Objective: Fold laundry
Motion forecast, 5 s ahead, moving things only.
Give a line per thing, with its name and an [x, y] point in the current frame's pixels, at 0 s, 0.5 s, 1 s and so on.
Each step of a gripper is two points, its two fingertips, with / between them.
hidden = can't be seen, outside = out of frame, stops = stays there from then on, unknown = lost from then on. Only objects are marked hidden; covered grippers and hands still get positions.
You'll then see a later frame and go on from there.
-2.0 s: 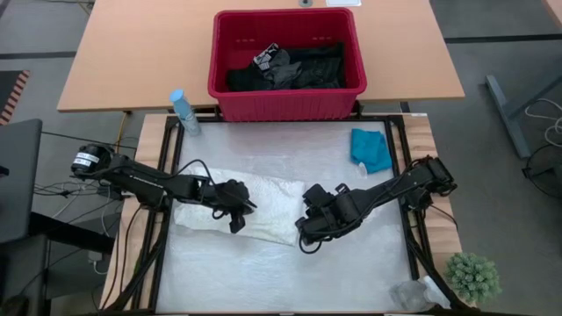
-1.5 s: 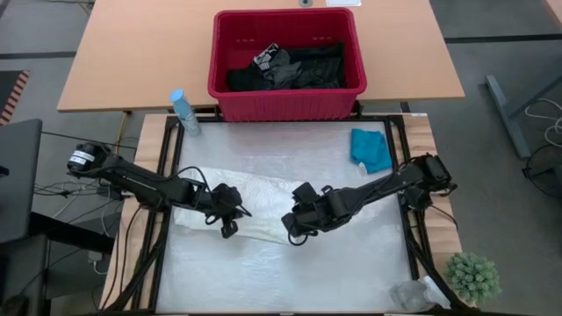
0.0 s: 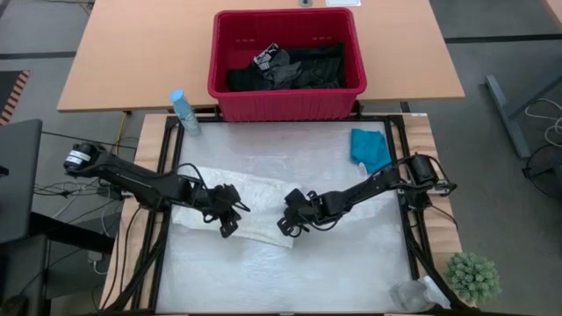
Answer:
white towel: [237, 206] [237, 206] [234, 206] [234, 206] [233, 205] [232, 205] [232, 205] [234, 206] [251, 210] [263, 208] [275, 207]
robot's left gripper: [242, 218]/[242, 218] [235, 199]/[235, 199] [264, 206]/[264, 206] [258, 210]/[258, 210] [256, 210]/[256, 210] [257, 211]/[257, 211] [258, 210]/[258, 210] [258, 201]/[258, 201] [247, 192]/[247, 192] [249, 207]/[249, 207] [234, 204]/[234, 204]
robot's right gripper: [284, 214]/[287, 211] [284, 213]/[287, 210] [281, 213]/[284, 210] [283, 213]/[287, 211] [283, 218]/[297, 217] [278, 215]/[292, 215] [279, 216]/[286, 217] [285, 216]/[286, 216] [310, 219]/[312, 219] [332, 215]/[334, 214] [329, 209]/[331, 209]

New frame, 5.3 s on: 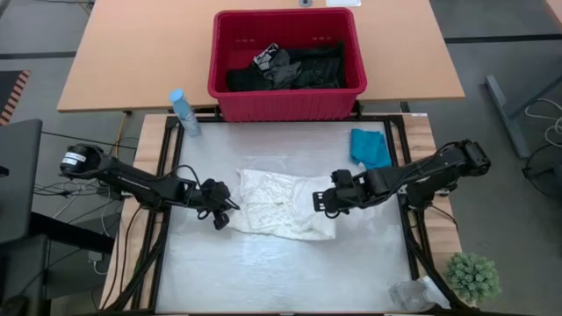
white towel: [283, 205] [284, 204] [285, 203] [294, 202] [313, 201] [318, 200] [313, 199] [304, 198] [298, 198] [293, 198] [292, 198]
robot's left gripper: [233, 207]/[233, 207] [242, 211]/[242, 211] [257, 214]/[257, 214] [244, 203]/[244, 203] [260, 192]/[260, 192] [260, 194]/[260, 194] [260, 193]/[260, 193] [260, 196]/[260, 196] [271, 201]/[271, 201] stops
robot's right gripper: [326, 204]/[327, 204] [313, 198]/[315, 198] [305, 197]/[307, 197] [329, 196]/[331, 196] [361, 193]/[363, 192] [359, 189]/[361, 189] [333, 194]/[335, 193] [311, 192]/[313, 191] [302, 191]/[304, 190] [288, 194]/[291, 192] [273, 198]/[279, 192]

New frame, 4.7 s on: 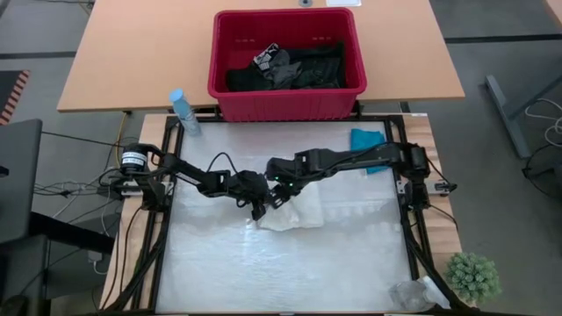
white towel: [291, 198] [292, 198] [291, 198] [291, 197] [291, 197] [291, 199] [293, 200] [289, 205] [269, 206] [246, 203] [233, 199]
robot's left gripper: [273, 201]/[273, 201] [271, 201]/[271, 201] [267, 192]/[267, 192] [266, 188]/[266, 188] [266, 180]/[270, 186] [276, 183]/[283, 188] [279, 190]/[282, 191] [284, 193]/[284, 193] [254, 194]/[254, 194] [229, 188]/[229, 188] [214, 182]/[214, 182]
robot's right gripper: [277, 197]/[282, 194] [271, 198]/[279, 191] [271, 199]/[281, 191] [284, 207]/[293, 200] [313, 217]/[323, 209] [319, 218]/[329, 211] [322, 220]/[333, 214] [321, 219]/[332, 213] [300, 220]/[309, 213] [282, 209]/[290, 202] [258, 194]/[263, 189]

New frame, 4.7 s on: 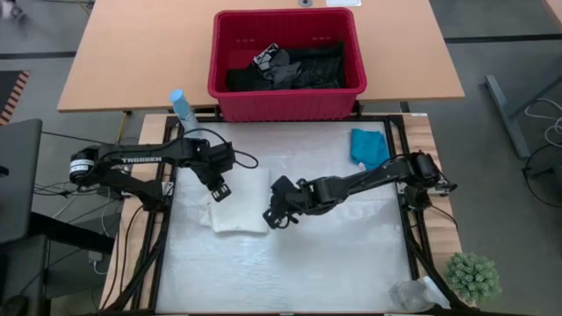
white towel: [237, 201] [230, 198] [225, 195] [225, 194] [225, 194] [225, 194] [227, 193] [228, 192] [228, 192] [230, 194] [247, 209]
robot's left gripper: [221, 186]/[221, 186] [212, 180]/[212, 180] [211, 177]/[211, 177] [212, 174]/[213, 176] [215, 165]/[216, 165] [217, 187]/[217, 187] [211, 188]/[211, 188] [212, 189]/[212, 189] [213, 190]/[213, 190] [216, 192]/[216, 192] [225, 197]/[225, 197]
robot's right gripper: [270, 206]/[276, 200] [257, 189]/[262, 184] [243, 192]/[244, 192] [243, 199]/[243, 199] [244, 198]/[244, 197] [245, 196]/[245, 196] [252, 193]/[253, 192] [252, 189]/[266, 183] [243, 192]/[258, 191] [250, 196]/[256, 195] [272, 210]/[276, 209]

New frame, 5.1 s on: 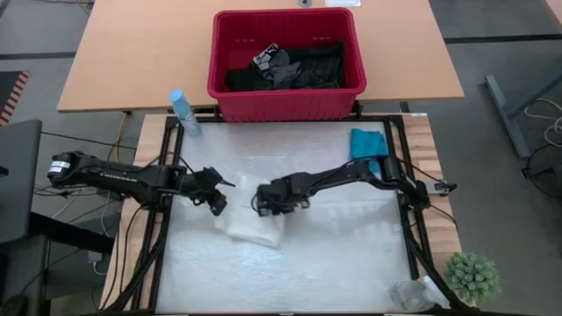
white towel: [251, 213] [277, 234] [303, 255] [298, 240] [297, 220] stops
robot's left gripper: [226, 197]/[226, 197] [230, 196]/[230, 196] [237, 197]/[237, 197] [245, 195]/[245, 195] [262, 193]/[262, 193] [271, 207]/[271, 207] [265, 207]/[265, 207] [265, 210]/[265, 210] [259, 191]/[259, 191] [279, 204]/[279, 204] [286, 218]/[286, 218]
robot's right gripper: [281, 216]/[286, 215] [331, 245]/[336, 244] [339, 259]/[344, 258] [314, 224]/[327, 218] [308, 196]/[322, 192] [294, 231]/[294, 231] [293, 243]/[293, 243] [295, 246]/[295, 246] [297, 231]/[298, 230] [307, 214]/[308, 214] [315, 216]/[316, 216]

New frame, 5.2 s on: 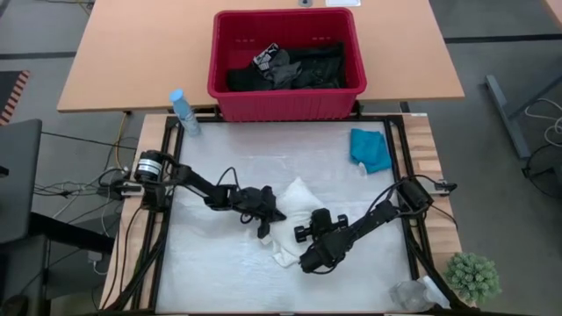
white towel: [297, 220] [297, 210] stops
blue cloth: [371, 150] [371, 150] [371, 150] [371, 150] [371, 150] [369, 154] [353, 164] [337, 175] [325, 184] [310, 191] [296, 198]
robot's left gripper: [283, 218]/[283, 218] [285, 203]/[285, 203] [286, 200]/[286, 205] [287, 205]/[284, 211] [287, 201]/[283, 208] [286, 195]/[284, 201] [284, 193]/[282, 198] [279, 184]/[278, 187] [276, 178]/[276, 180] stops
robot's right gripper: [314, 218]/[314, 218] [324, 202]/[328, 201] [334, 162]/[349, 155] [334, 156]/[346, 150] [348, 157]/[359, 149] [358, 163]/[367, 157] [352, 164]/[353, 164] [333, 171]/[335, 171] [323, 178]/[324, 177] [304, 198]/[305, 197] [284, 215]/[285, 214]

